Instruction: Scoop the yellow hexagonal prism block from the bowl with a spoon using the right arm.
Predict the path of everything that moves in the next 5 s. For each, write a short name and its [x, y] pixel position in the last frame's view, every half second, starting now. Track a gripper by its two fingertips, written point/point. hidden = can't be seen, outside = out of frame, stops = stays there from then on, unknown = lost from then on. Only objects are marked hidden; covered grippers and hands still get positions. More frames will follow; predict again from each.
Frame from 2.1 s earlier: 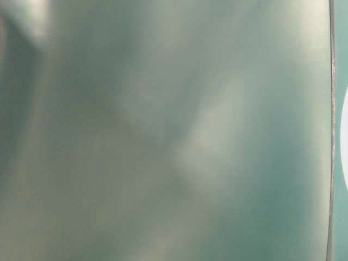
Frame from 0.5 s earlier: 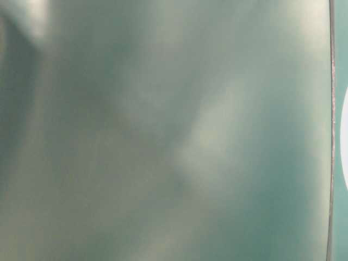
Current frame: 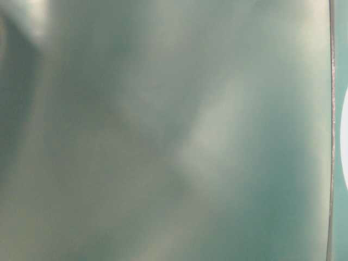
red plastic spoon: hidden [315, 22] [317, 42] [327, 62] [339, 68] hidden hidden hidden [341, 129] [342, 126] [342, 126]
robot's right gripper: outside outside/[292, 3] [292, 32]/[293, 39] [316, 65]/[314, 70] [338, 73]/[333, 75] outside outside [345, 126]/[337, 122] [336, 137]/[329, 131] [340, 133]/[332, 128] [339, 132]/[330, 128]

